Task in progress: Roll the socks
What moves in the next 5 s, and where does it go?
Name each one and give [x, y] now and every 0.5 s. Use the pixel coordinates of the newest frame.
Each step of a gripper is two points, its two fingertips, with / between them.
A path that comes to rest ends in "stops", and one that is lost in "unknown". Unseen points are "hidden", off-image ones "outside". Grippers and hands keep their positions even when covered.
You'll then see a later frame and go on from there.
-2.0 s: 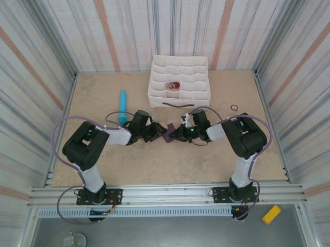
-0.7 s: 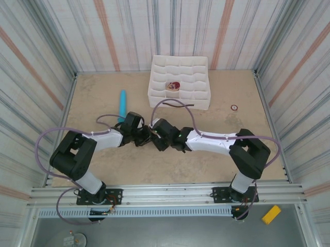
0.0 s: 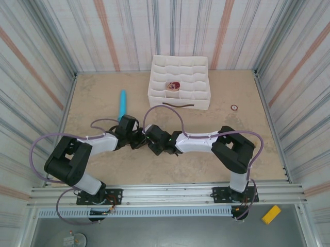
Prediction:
purple rolled sock: hidden [155, 137] [161, 137] [167, 137] [168, 137] [167, 137] [162, 138] [157, 138] [158, 138] [160, 137] [162, 137]
robot's left gripper: [150, 140]/[151, 139] [146, 142]/[152, 136] [143, 144]/[149, 137] [147, 143]/[154, 137] [160, 139]/[167, 134] [166, 135]/[167, 135] [158, 135]/[159, 134] [153, 139]/[155, 138] [153, 139]/[155, 138] [147, 143]/[154, 138] [152, 142]/[159, 136]
robot's right gripper: [153, 145]/[158, 140] [155, 141]/[157, 139] [165, 139]/[166, 138] [169, 139]/[171, 139] [170, 139]/[171, 140] [171, 138]/[172, 139] [160, 139]/[169, 135] [156, 144]/[164, 137] [157, 143]/[160, 141] [161, 139]/[163, 139] [165, 140]/[167, 140]

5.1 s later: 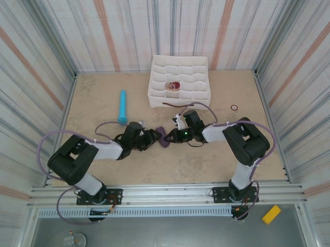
robot's left gripper: [154, 141]/[161, 135] [163, 138]/[167, 134] [166, 137]/[167, 135] [166, 137]/[167, 136] [167, 136]/[169, 135] [167, 136]/[169, 134] [166, 136]/[171, 132] [166, 136]/[170, 133] [165, 135]/[170, 132] [165, 136]/[168, 134] [165, 135]/[168, 134]
robot's right gripper: [165, 140]/[167, 140] [167, 139]/[169, 139] [169, 139]/[173, 140] [173, 137]/[181, 140] [169, 135]/[175, 137] [171, 136]/[172, 136] [170, 135]/[171, 136] [169, 136]/[170, 136] stops

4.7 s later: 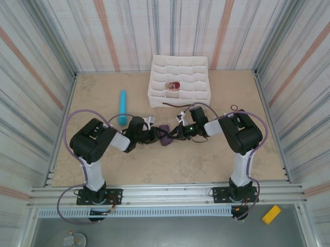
purple rolled sock: [166, 135] [166, 136] [166, 124] [167, 117] [168, 113] [169, 107] [175, 105] [181, 102] [185, 105] stops
white compartment organizer: [179, 83] [179, 83] [179, 83] [179, 83] [180, 83] [180, 86] [176, 96] [172, 106] stops
red patterned rolled sock: [173, 86] [173, 86] [173, 86] [173, 86] [173, 86] [174, 90] [170, 102] [167, 113] stops
robot's left gripper: [165, 135]/[168, 134] [165, 136]/[168, 135] [164, 125]/[168, 125] [167, 115]/[171, 116] [166, 111]/[169, 112] [169, 104]/[171, 106] [176, 104]/[178, 106] [183, 101]/[184, 103] [187, 104]/[188, 107] [187, 105]/[189, 108] [185, 102]/[186, 105]
robot's right gripper: [167, 137]/[168, 137] [167, 137]/[170, 138] [175, 125]/[183, 127] [203, 102]/[212, 106] [209, 100]/[213, 102] [209, 104]/[209, 104] [207, 115]/[208, 115] [208, 120]/[208, 120] stops

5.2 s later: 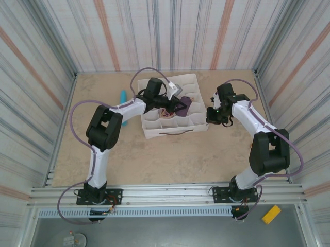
purple rolled sock: [184, 107] [182, 107] [181, 108] [180, 108] [180, 108] [180, 109] [180, 110] [180, 111] [182, 112] [182, 113] [180, 114]
robot's left gripper: [184, 105]/[186, 107] [182, 108]/[184, 111] [180, 107]/[182, 109] [180, 107]/[182, 109] [180, 107]/[182, 110] [180, 107]/[182, 110] [180, 109]/[182, 112] [179, 110]/[181, 113] [176, 104]/[182, 113] [168, 95]/[178, 104] [158, 96]/[169, 101]
robot's right gripper: [208, 122]/[208, 122] [208, 122]/[208, 122] [208, 122]/[208, 122] [197, 109]/[210, 112] [184, 104]/[198, 107] [177, 103]/[192, 106] [178, 105]/[185, 106] [180, 107]/[182, 107] [183, 111]/[186, 111] [180, 114]/[183, 114] [174, 113]/[187, 114]

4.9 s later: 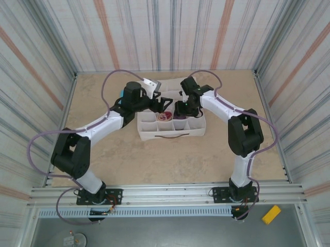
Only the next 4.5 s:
purple rolled sock: [180, 114] [180, 115] [180, 113] [181, 107] [182, 100] [182, 98] stops
white compartment organizer: [170, 109] [170, 109] [170, 108] [170, 102] [171, 97] stops
red patterned rolled sock: [165, 116] [165, 116] [165, 115] [166, 109] [168, 104] stops
robot's left gripper: [161, 94]/[172, 101] [146, 102]/[159, 106] [126, 113]/[142, 114] [108, 117]/[124, 115] [107, 119]/[123, 121] [104, 115]/[120, 117] stops
robot's right gripper: [175, 115]/[186, 115] [169, 120]/[186, 117] [155, 150]/[172, 143] [153, 129]/[169, 127] [176, 114]/[193, 113] [207, 111]/[225, 111] [218, 105]/[235, 107] [225, 106]/[244, 108] [221, 117]/[238, 118] [221, 112]/[238, 114]

